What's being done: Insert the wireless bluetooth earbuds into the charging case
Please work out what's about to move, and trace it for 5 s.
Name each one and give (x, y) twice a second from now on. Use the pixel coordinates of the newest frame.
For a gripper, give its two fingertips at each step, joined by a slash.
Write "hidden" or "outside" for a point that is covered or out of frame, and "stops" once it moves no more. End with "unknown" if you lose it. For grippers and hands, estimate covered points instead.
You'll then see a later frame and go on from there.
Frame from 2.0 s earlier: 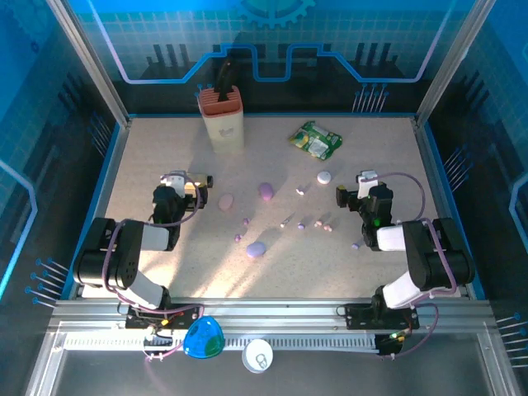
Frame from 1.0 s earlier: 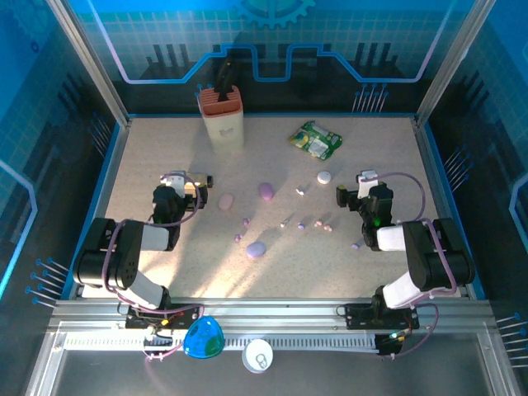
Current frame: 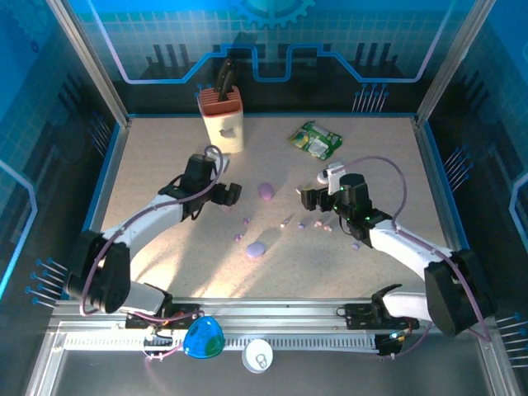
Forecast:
pink charging case: (226, 201) hidden hidden hidden hidden (267, 186) (277, 192) (281, 194) (286, 191) (305, 176) (307, 170)
robot's left gripper: (208, 179)/(235, 189) (208, 200)/(231, 209) (215, 198)/(232, 205) (220, 203)/(229, 206) (224, 195)/(233, 198) (259, 180)/(265, 188) (279, 190)/(282, 200) (282, 193)/(285, 204) (284, 182)/(290, 203) (282, 169)/(296, 195) (294, 166)/(301, 193)
robot's right gripper: (306, 190)/(332, 183) (293, 195)/(318, 188) (294, 195)/(319, 187) (295, 195)/(320, 188) (296, 187)/(318, 187) (297, 184)/(312, 191) (292, 187)/(299, 194) (283, 193)/(287, 196) (287, 191)/(289, 192) (313, 172)/(313, 175) (317, 167)/(316, 170)

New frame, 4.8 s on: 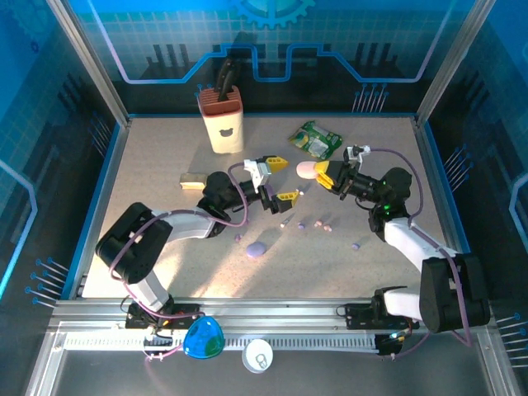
pink charging case: (308, 170) (305, 171) (302, 172) (301, 173) (302, 174) (297, 178) (291, 184) (289, 185) stops
robot's left gripper: (289, 165)/(299, 192) (297, 165)/(302, 191) (300, 168)/(303, 189) (301, 171)/(303, 185) (301, 173)/(302, 183) (298, 179)/(299, 189) (288, 182)/(290, 192) (288, 185)/(289, 195) stops
robot's right gripper: (316, 168)/(315, 170) (314, 168)/(312, 171) (311, 170)/(309, 173) (309, 171)/(307, 175) (310, 170)/(306, 176) (329, 161)/(322, 174) (316, 183)/(328, 171) (286, 200)/(301, 172) (288, 191)/(305, 163) (288, 183)/(308, 157) (288, 168)/(309, 145)

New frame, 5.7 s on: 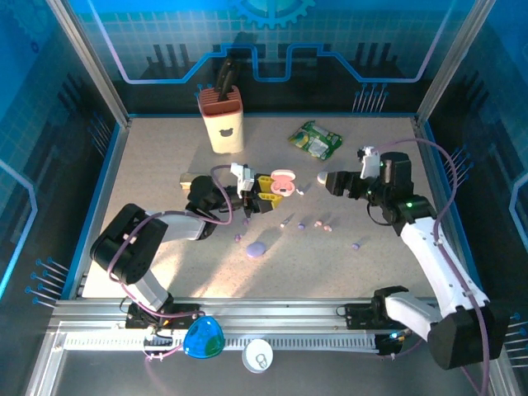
pink earbud: (328, 228) (328, 228) (328, 228) (327, 228) (327, 229) (326, 230) (325, 230) (323, 231) (321, 232) stops
robot's right gripper: (328, 177)/(350, 177) (323, 213)/(341, 220) (314, 209)/(329, 214) (314, 216)/(329, 220) (316, 224)/(328, 229) (317, 224)/(331, 229) (314, 221)/(327, 225) (317, 226)/(326, 229) (318, 229)/(323, 231) stops

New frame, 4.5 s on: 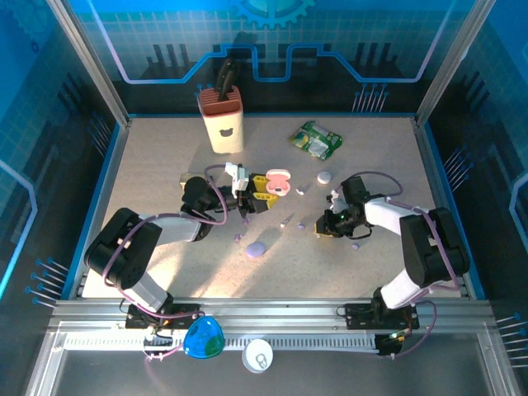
pink earbud: (318, 234) (319, 236) (319, 236) (318, 236) (317, 236) (315, 237) (316, 237) (332, 233) hidden hidden hidden
robot's right gripper: (317, 232)/(320, 233) (319, 233)/(323, 234) (316, 233)/(326, 236) (312, 228)/(323, 231) (313, 233)/(320, 234) (313, 233)/(318, 235) (316, 233)/(319, 234) (332, 230)/(337, 230) (336, 233)/(341, 233) (322, 207)/(326, 206) (298, 184)/(302, 181)

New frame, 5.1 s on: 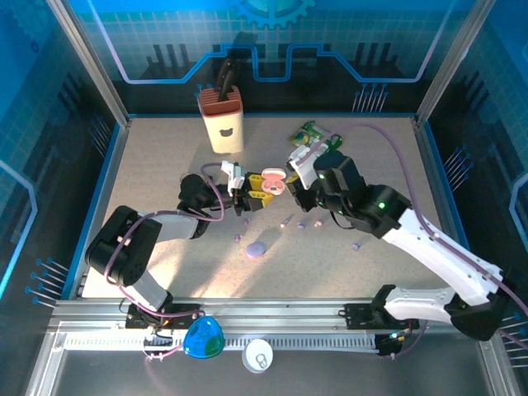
pink charging case: (273, 181) (272, 183) (271, 184) (271, 184) (271, 184) (271, 184) (271, 184) (270, 184) (269, 183) (264, 180) (253, 172)
pink earbud: hidden hidden hidden (275, 188) (275, 188) (275, 189) (276, 189) (275, 189) (274, 188) (269, 185) (258, 175)
robot's left gripper: (272, 184)/(273, 194) (272, 185)/(272, 195) (272, 186)/(272, 196) (272, 186)/(272, 196) (272, 186)/(272, 196) (271, 185)/(272, 195) (270, 185)/(270, 196) (269, 186)/(270, 196) (269, 186)/(269, 196) (267, 184)/(268, 194) (251, 173)/(253, 182)
robot's right gripper: (291, 181)/(294, 178) (282, 181)/(285, 178) (279, 182)/(282, 180) (279, 186)/(282, 184) (275, 190)/(287, 180) (318, 182)/(336, 178) (319, 212)/(331, 217) (314, 218)/(325, 223) (312, 218)/(322, 223) (306, 208)/(316, 212) (310, 213)/(324, 210)

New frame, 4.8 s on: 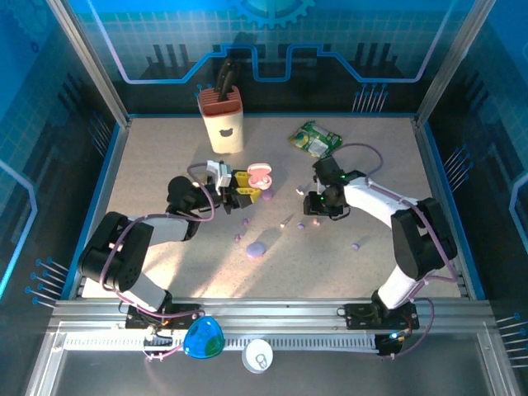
pink charging case: (260, 177) (242, 165) (240, 164) (239, 163) (239, 162) (246, 163) (259, 165) (264, 165) stops
pink earbud: (265, 181) (248, 167) (247, 167) (245, 166) (245, 165) (251, 166) (260, 168) hidden hidden hidden hidden
pink earbud: (316, 222) (316, 223) hidden hidden hidden hidden hidden (262, 169) (258, 169) stops
robot's left gripper: (259, 179)/(260, 189) (241, 168)/(244, 177) (238, 166)/(241, 175) (238, 166)/(241, 175) (237, 165)/(240, 174) (244, 167)/(248, 176) (259, 168)/(263, 177) (263, 167)/(268, 176) stops
robot's right gripper: (309, 211)/(322, 212) (314, 219)/(326, 215) (313, 220)/(321, 217) (314, 222)/(319, 220) (313, 221)/(318, 219) (298, 193)/(303, 193) (279, 173)/(283, 173) (261, 165)/(265, 164) (259, 168)/(262, 167) stops

